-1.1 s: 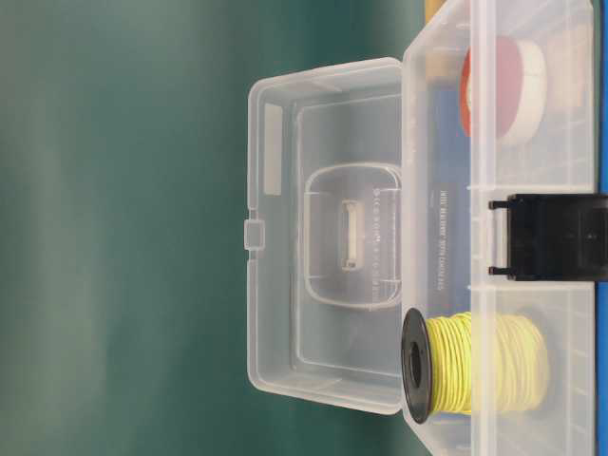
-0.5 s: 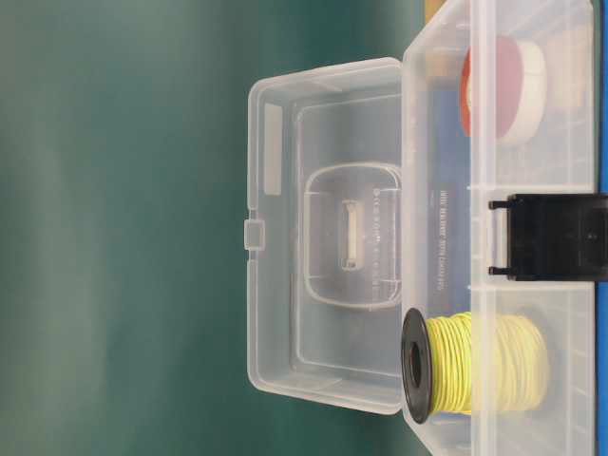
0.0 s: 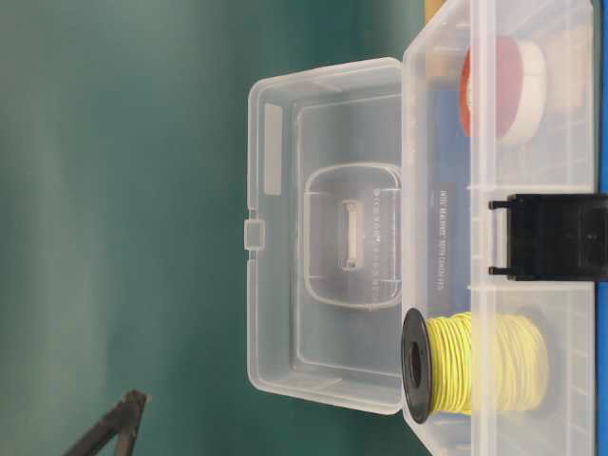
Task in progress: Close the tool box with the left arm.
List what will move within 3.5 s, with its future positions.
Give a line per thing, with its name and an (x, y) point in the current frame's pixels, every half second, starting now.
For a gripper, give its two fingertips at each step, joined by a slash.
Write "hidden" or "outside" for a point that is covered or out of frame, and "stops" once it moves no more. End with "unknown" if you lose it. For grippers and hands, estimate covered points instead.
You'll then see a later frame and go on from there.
clear plastic toolbox lid: (328, 236) (328, 236) (328, 236) (326, 236) (307, 236) (333, 235) (373, 234) (404, 233)
black robot gripper: (136, 391)/(145, 396) (204, 348)/(211, 353) (272, 304)/(277, 310) (285, 293)/(290, 299) (236, 290)/(241, 296) outside outside outside

